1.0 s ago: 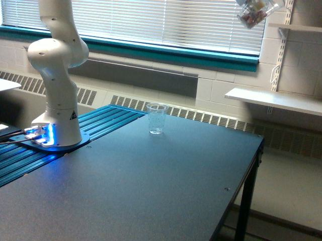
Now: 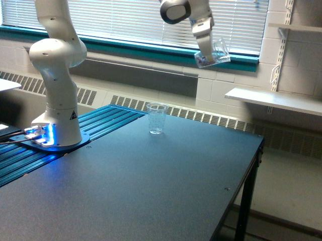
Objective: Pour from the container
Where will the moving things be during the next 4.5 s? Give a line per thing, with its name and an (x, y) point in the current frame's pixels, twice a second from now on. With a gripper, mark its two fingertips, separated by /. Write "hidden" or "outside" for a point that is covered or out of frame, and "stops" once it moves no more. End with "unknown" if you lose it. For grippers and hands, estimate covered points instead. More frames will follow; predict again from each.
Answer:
clear pouring cup: (213, 55) (195, 59) (188, 50) (178, 57) (168, 64) (161, 70) (154, 77) (147, 83) (151, 80) (154, 79)
small wrapped candies: (208, 60) (190, 64) (182, 55) (172, 62) (163, 69) (158, 78) (154, 87) (150, 95) (155, 115) (159, 129)
gripper: (210, 57)/(210, 56) (192, 61)/(193, 61) (186, 52)/(187, 51) (175, 57)/(175, 56) (164, 66)/(165, 65) (153, 76)/(155, 75) (147, 84)/(148, 83) (143, 82)/(144, 81) (147, 79)/(148, 78) (149, 77)/(150, 76)

